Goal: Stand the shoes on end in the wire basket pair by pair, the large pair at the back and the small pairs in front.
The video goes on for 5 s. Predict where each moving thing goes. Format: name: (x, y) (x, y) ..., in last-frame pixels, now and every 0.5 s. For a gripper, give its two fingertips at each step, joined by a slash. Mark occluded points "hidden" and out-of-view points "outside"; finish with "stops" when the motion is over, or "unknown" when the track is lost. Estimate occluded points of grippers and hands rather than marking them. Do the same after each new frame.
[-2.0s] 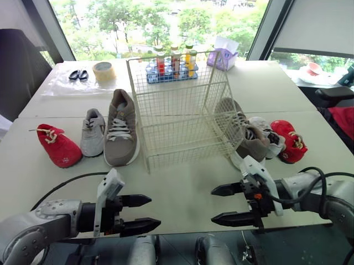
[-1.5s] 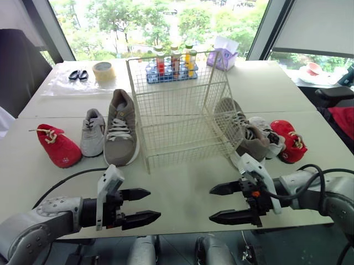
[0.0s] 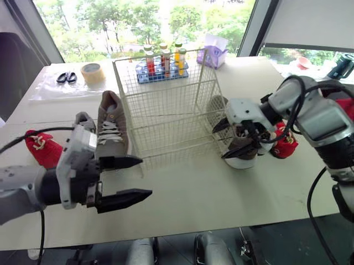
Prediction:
white wire basket: (171, 110) (174, 108) (173, 100) (172, 99) (171, 98) (174, 98) (178, 99) (175, 99) stops
large grey-brown sneaker: (231, 132) (232, 132) (232, 132) (232, 132) (232, 132) (234, 133) (238, 134) (235, 133) (236, 133) (267, 89) (299, 44)
left gripper: (143, 161)/(153, 192) (146, 158)/(156, 186) (150, 154)/(160, 181) (151, 156)/(161, 182) (154, 156)/(163, 181) (163, 155)/(173, 178) (182, 161)/(193, 183) (178, 165)/(190, 187) (176, 164)/(190, 185) (179, 150)/(189, 170) (181, 136)/(189, 154)
right gripper: (212, 132)/(221, 158) (205, 143)/(204, 149) (196, 133)/(194, 139) (196, 132)/(195, 138) (194, 129)/(196, 142) (217, 104)/(208, 126) (272, 115)/(242, 126) (265, 136)/(241, 140) (246, 135)/(233, 138) (283, 81)/(273, 81) (320, 26)/(313, 24)

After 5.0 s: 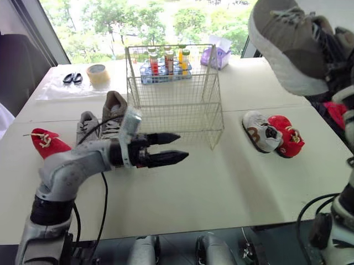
large grey-brown sneaker: (299, 44) (238, 29) (203, 31) (170, 25) (129, 9) (133, 7) (157, 15) (169, 23) (179, 20) (188, 16) (197, 15)
left gripper: (181, 136)/(189, 154) (121, 29)/(125, 42) (127, 17)/(132, 21) (123, 19)/(128, 18) (96, 5)/(101, 5) (103, 12)/(107, 10) (126, 29)/(130, 25) (139, 41)/(144, 36) (131, 60)/(143, 60) (124, 79)/(141, 83) (118, 96)/(141, 103)
right gripper: (320, 26)/(313, 24) (273, 6)/(268, 5) (241, 5)/(237, 8) (239, 9)/(234, 11) (251, 12)/(247, 9) (242, 7)/(236, 4) (223, 0)/(216, 0) (209, 0)/(203, 0) stops

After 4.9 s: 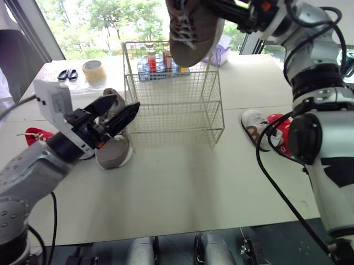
large grey-brown sneaker: (196, 14) (198, 18) (200, 22) (201, 26) (195, 39) (189, 51) (188, 58) (192, 59) (194, 59) stops
large grey-brown sneaker: (113, 130) (113, 130) (113, 130) (113, 130) (113, 130) (113, 130) (114, 130) (116, 129) (116, 128) (116, 126) (97, 58)
left gripper: (117, 95)/(140, 102) (122, 98)/(144, 105) (128, 100)/(148, 108) (133, 103)/(153, 110) (135, 106)/(155, 113) (137, 109)/(157, 116) (124, 102)/(141, 108) (90, 78)/(99, 84) (103, 97)/(108, 97) (112, 106)/(116, 104) (81, 42)/(84, 41)
right gripper: (206, 0)/(201, 2) (210, 2)/(205, 5) (214, 4)/(209, 8) (218, 7)/(213, 11) (224, 9)/(214, 20) (229, 11)/(214, 29) (226, 39)/(214, 63) (213, 104)/(213, 135) (212, 130)/(212, 164) (215, 134)/(212, 166) (232, 105)/(225, 135)

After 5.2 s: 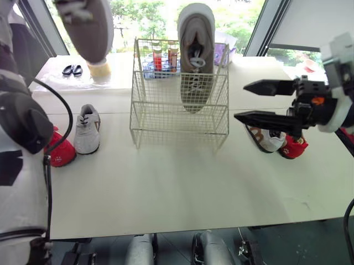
large grey-brown sneaker: (196, 57) (194, 57) (193, 58) (192, 58) (192, 59) (192, 61) (192, 63) (192, 63) stops
large grey-brown sneaker: (84, 14) (138, 9) (149, 24) (149, 43) (150, 55) (151, 59) (152, 62) (152, 62) (151, 62) stops
left gripper: (60, 0)/(64, 0) (118, 0)/(122, 0) (126, 8)/(135, 12) (121, 18)/(137, 27) (125, 43)/(145, 54) (143, 91)/(163, 101) (161, 139)/(181, 147) (169, 145)/(189, 156) (166, 135)/(186, 147) (122, 60)/(138, 65) (94, 1)/(106, 0)
right gripper: (243, 88)/(233, 115) (253, 74)/(241, 102) (253, 71)/(239, 98) (249, 72)/(234, 98) (254, 85)/(237, 106) (271, 115)/(250, 126) (289, 145)/(263, 147) (274, 139)/(258, 141) (264, 122)/(255, 122) (268, 54)/(261, 54) (265, 1)/(259, 2)

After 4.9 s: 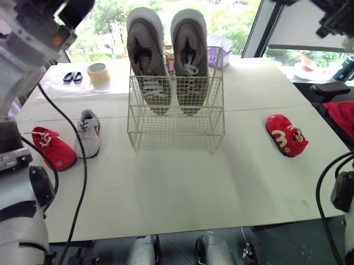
small white shoe: hidden (202, 10) (191, 22) (147, 3) (158, 0) (180, 14) (188, 19) (214, 41) (204, 77) (195, 94) (192, 103)
left gripper: (86, 0)/(100, 0) (125, 7)/(133, 0) (144, 23)/(151, 16) (114, 11)/(120, 6) (129, 12)/(134, 7) (153, 26)/(159, 20) (155, 40)/(163, 34) (152, 95)/(166, 94) (148, 125)/(164, 128) (148, 128)/(163, 131) (113, 109)/(132, 112)
right gripper: (271, 0)/(265, 0) (239, 5)/(232, 10) (232, 14)/(217, 30) (304, 0)/(296, 0) (230, 0)/(224, 0) (213, 0)/(206, 0) (214, 1)/(209, 2) (219, 19)/(213, 23) (212, 66)/(204, 75) (209, 70)/(201, 87) (224, 63)/(218, 91)

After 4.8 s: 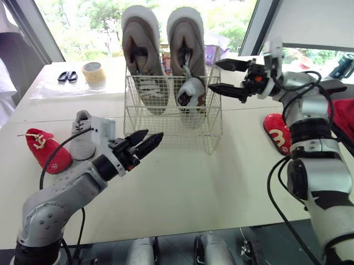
white wire basket: (174, 98) (174, 98) (178, 97) (178, 97) (179, 97) (180, 98) (179, 98) (179, 98) (180, 99) (181, 100) (182, 101)
large grey-brown sneaker: (187, 60) (187, 60) (193, 57) (193, 57) (194, 57) (195, 60) (194, 60) (193, 60) (194, 60) (195, 63) (196, 64)
large grey-brown sneaker: (145, 59) (145, 59) (150, 56) (150, 55) (151, 56) (152, 57) (151, 58) (150, 58) (152, 59) (154, 62) (155, 63)
small white shoe: (191, 103) (192, 103) (196, 102) (197, 102) (197, 102) (197, 102) (197, 102) (196, 102) (197, 102) stops
small white shoe: (84, 135) (84, 135) (86, 133) (78, 109) (81, 81) (119, 47) (136, 69) (152, 90) (158, 96) (160, 98) (161, 99)
left gripper: (149, 130)/(164, 132) (58, 78)/(85, 81) (79, 112)/(90, 114) (70, 93)/(77, 93) (69, 65)/(74, 62) (102, 20)/(108, 18) (122, 50)/(128, 49) (142, 80)/(149, 80) (133, 112)/(149, 115) (165, 133)/(183, 147) (185, 148)/(205, 166)
right gripper: (215, 63)/(207, 86) (238, 62)/(235, 97) (206, 123)/(212, 160) (212, 117)/(215, 152) (217, 110)/(217, 141) (218, 99)/(215, 123) (223, 102)/(218, 126) (228, 104)/(222, 129) (232, 108)/(225, 130) (287, 121)/(268, 126) (315, 140)/(289, 139)

